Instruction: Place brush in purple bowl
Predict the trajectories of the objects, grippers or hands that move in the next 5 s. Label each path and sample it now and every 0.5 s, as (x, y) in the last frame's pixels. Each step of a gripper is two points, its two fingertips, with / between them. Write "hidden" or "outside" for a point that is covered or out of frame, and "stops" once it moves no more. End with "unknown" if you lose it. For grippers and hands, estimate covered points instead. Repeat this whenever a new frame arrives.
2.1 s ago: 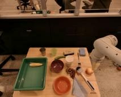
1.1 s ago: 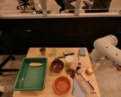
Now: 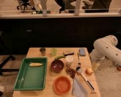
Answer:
robot's right gripper: (93, 70)/(90, 56) (92, 71)/(92, 58) (90, 72)/(93, 59) (89, 73)/(93, 61) (89, 74)/(93, 62) (88, 75)/(92, 63) (87, 77)/(93, 66) (88, 77)/(97, 68) (88, 79)/(97, 70) (87, 81)/(96, 72) (86, 83)/(95, 75)

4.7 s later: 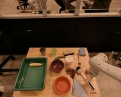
robot's right gripper: (87, 82)/(96, 73) (86, 83)/(94, 75) (83, 85)/(91, 77) (80, 85)/(87, 76) (80, 83)/(88, 75) (81, 83)/(89, 76) (81, 83)/(87, 76) (84, 80)/(86, 78) (84, 80)/(85, 79) (85, 80)/(85, 79) (85, 79)/(86, 79)

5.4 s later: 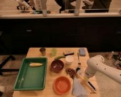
white and black dish brush: (86, 79) (86, 78) (86, 77) (86, 76) (85, 76) (84, 76) (80, 74) (75, 72) (69, 70) (67, 68) (67, 68)
robot's right gripper: (86, 79)/(86, 78) (87, 78)/(87, 77) (87, 77)/(87, 76) (85, 76)/(85, 75) (85, 76)/(85, 75) (85, 76)/(85, 75) (80, 74)/(81, 73) (74, 72)/(75, 71) (70, 70)/(70, 69) (66, 69)/(67, 68) (66, 69)/(67, 68)

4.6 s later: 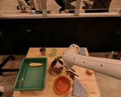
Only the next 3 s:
white and black dish brush: (67, 68) (67, 68) (65, 66) (61, 66) (58, 65) (57, 65) (57, 65)
robot's right gripper: (66, 69)/(67, 68) (66, 69)/(67, 68) (65, 66)/(66, 65) (62, 65)/(62, 65) (58, 65)/(59, 64) (57, 64)/(57, 64) (56, 64)/(56, 64)

